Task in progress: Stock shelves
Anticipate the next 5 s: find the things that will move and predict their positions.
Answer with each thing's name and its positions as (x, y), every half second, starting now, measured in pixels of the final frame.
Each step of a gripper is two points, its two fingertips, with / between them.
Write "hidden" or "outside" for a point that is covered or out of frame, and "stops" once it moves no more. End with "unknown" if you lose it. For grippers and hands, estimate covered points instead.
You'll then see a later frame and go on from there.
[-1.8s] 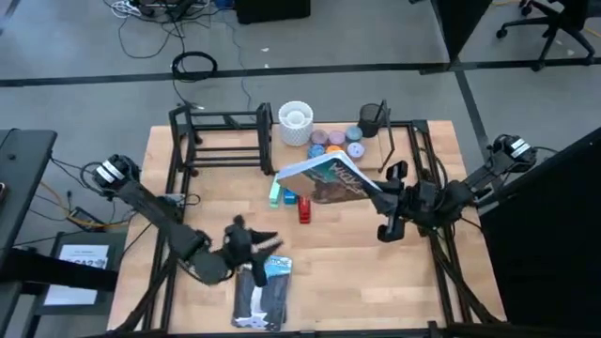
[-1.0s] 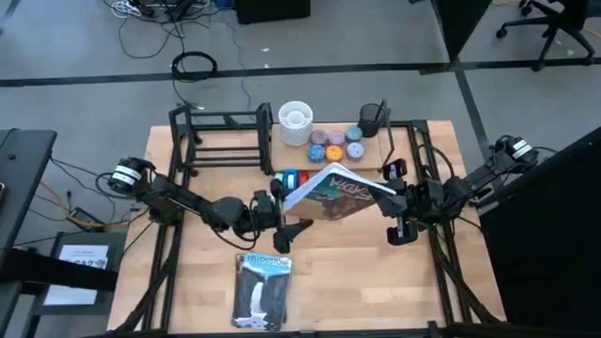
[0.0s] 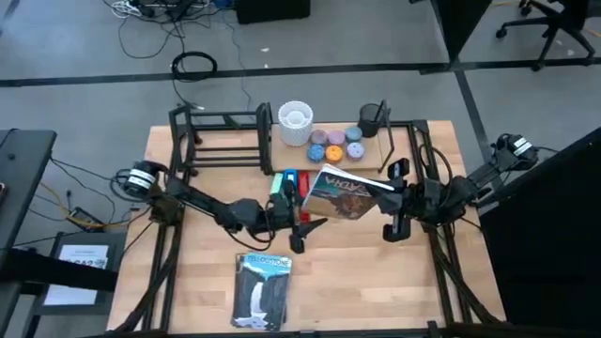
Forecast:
Acadia book: (342, 193) (326, 207) (304, 216) (284, 258) (268, 308) (258, 284) (257, 279) stops
Yellowstone book: (262, 291) (262, 291) (262, 291) (262, 291) (262, 291) (266, 281) (268, 277) (268, 276) (266, 275) stops
left gripper: (310, 192)/(329, 219) (296, 201)/(303, 212) (280, 211)/(281, 215) (272, 251)/(271, 254) (270, 295)/(266, 298) (264, 274)/(260, 276) (267, 264)/(263, 267) (265, 262)/(256, 260) (258, 265)/(249, 264) (250, 268)/(244, 269) (246, 269)/(242, 271)
right gripper: (368, 185)/(366, 190) (359, 210)/(358, 214) (347, 215)/(346, 223) (341, 206)/(338, 218) (339, 202)/(336, 215) (336, 211)/(335, 224) (329, 224)/(328, 236) (315, 256)/(318, 267) (307, 262)/(310, 272) (301, 261)/(303, 269) (297, 255)/(299, 262)

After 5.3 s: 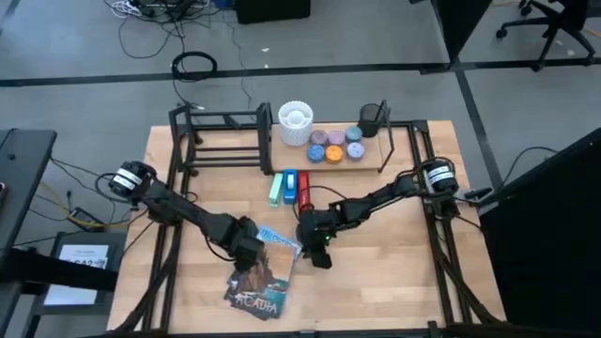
left gripper: (248, 267)/(243, 269) (238, 287)/(234, 290) (246, 308)/(248, 312) (239, 284)/(242, 288) (236, 281)/(237, 285) (234, 278)/(233, 282) (234, 277)/(232, 280) (236, 278)/(233, 281) (240, 268)/(237, 271) (244, 258)/(241, 261) (247, 254)/(244, 257)
right gripper: (297, 247)/(299, 253) (292, 233)/(293, 239) (285, 232)/(286, 238) (286, 239)/(288, 245) (291, 246)/(292, 252) (293, 263)/(295, 269) (287, 274)/(289, 280) (285, 264)/(285, 269) (287, 261)/(288, 266) (289, 257)/(290, 263) (290, 256)/(291, 261)

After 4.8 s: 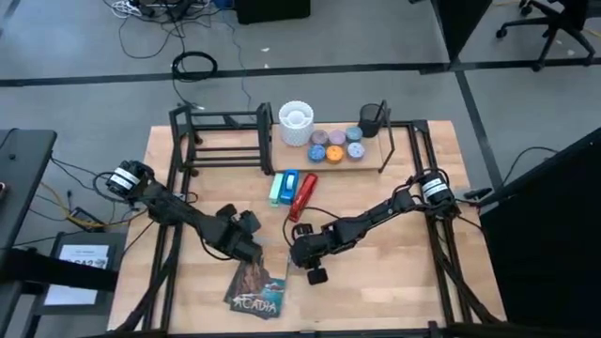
left gripper: (246, 252)/(243, 254) (249, 259)/(246, 261) (252, 266)/(248, 269) (247, 277)/(245, 280) (239, 289)/(241, 292) (238, 293)/(240, 297) (233, 284)/(235, 288) (231, 281)/(232, 285) (229, 281)/(231, 285) (227, 283)/(229, 286) (228, 292)/(230, 296)
right gripper: (290, 255)/(291, 261) (290, 256)/(291, 262) (295, 254)/(296, 260) (292, 249)/(293, 254) (287, 243)/(289, 248) (291, 240)/(292, 245) (299, 278)/(300, 284) (293, 290)/(295, 295) (284, 291)/(285, 297) (277, 285)/(278, 291) (277, 248)/(278, 254)

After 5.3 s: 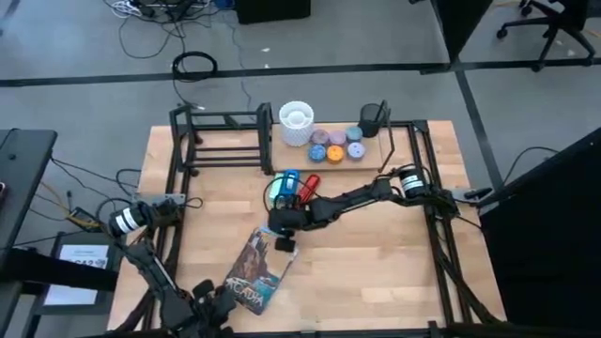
left gripper: (232, 299)/(235, 302) (236, 295)/(239, 299) (238, 291)/(240, 295) (239, 289)/(242, 293) (241, 292)/(243, 296) (243, 274)/(243, 277) (245, 255)/(242, 258) (253, 260)/(250, 263) (256, 263)/(253, 265) (263, 249)/(259, 253) (270, 224)/(268, 230)
right gripper: (275, 229)/(277, 235) (272, 238)/(274, 243) (269, 232)/(271, 238) (272, 229)/(274, 235) (279, 231)/(281, 237) (288, 248)/(290, 254) (297, 266)/(299, 271) (292, 253)/(293, 259) (291, 243)/(292, 249) (318, 239)/(319, 246) (342, 237)/(343, 244)

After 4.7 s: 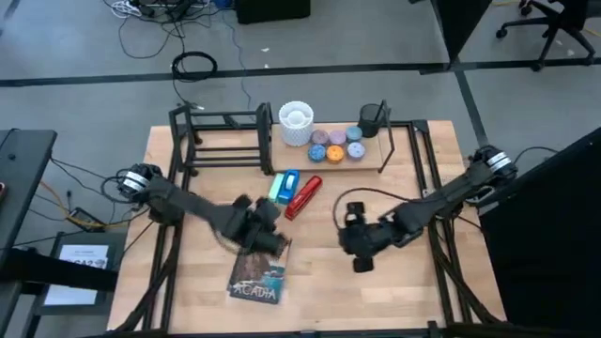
mint green stapler: (276, 190) hidden hidden hidden hidden (220, 242) (214, 238) stops
left gripper: (270, 234)/(265, 240) (270, 216)/(271, 221) (270, 198)/(278, 202) (264, 198)/(275, 201) (249, 218)/(260, 221) (216, 243)/(226, 246) (208, 238)/(220, 241) (207, 237)/(228, 242) (250, 218)/(273, 228) (278, 205)/(299, 216) (287, 201)/(301, 211)
right gripper: (339, 238)/(340, 246) (345, 235)/(346, 243) (350, 232)/(352, 240) (352, 229)/(354, 238) (350, 228)/(352, 236) (347, 230)/(349, 238) (340, 224)/(341, 233) (331, 205)/(332, 217) (349, 208)/(350, 221) (357, 208)/(358, 221) (357, 207)/(359, 221)

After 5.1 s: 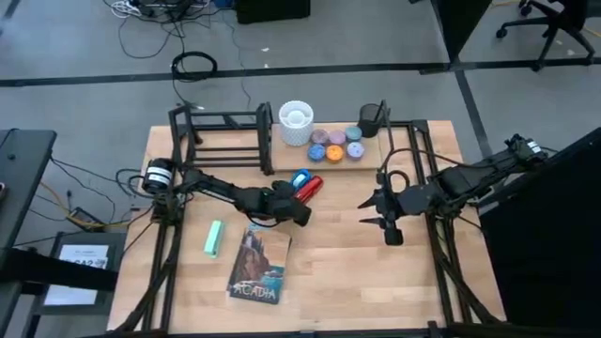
blue stapler: (296, 184) (291, 185) (291, 185) (291, 185) (291, 185) (291, 185) (291, 185) (291, 185) (292, 197) (293, 209) (294, 221)
red stapler: (302, 197) (300, 210) (250, 229) (231, 244) stops
left gripper: (288, 200)/(301, 210) (290, 211)/(300, 220) (241, 232)/(254, 238) (224, 248)/(236, 252) (224, 246)/(237, 248) (228, 235)/(251, 241) (258, 206)/(283, 218) (274, 187)/(297, 198) (278, 198)/(296, 209) (281, 210)/(296, 219) (285, 222)/(296, 230)

